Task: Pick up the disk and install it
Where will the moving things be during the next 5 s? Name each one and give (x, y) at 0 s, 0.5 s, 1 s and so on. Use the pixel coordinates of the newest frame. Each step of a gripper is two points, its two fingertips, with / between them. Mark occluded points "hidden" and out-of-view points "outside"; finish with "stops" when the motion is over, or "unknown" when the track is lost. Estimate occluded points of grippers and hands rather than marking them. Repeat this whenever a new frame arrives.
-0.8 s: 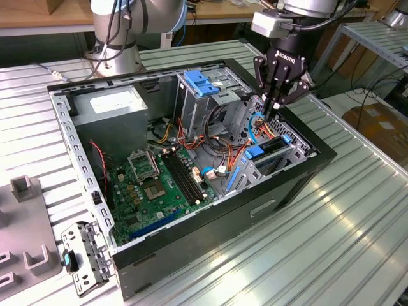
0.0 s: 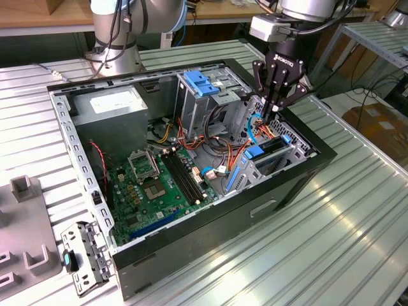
gripper: (267, 117)/(269, 119) (267, 118)/(269, 119) (268, 120)/(270, 122) (266, 123)/(268, 125) (265, 126)/(267, 128) (266, 130)/(269, 132) (268, 131)/(270, 132) (268, 133)/(271, 135) (269, 134)/(271, 136) stops

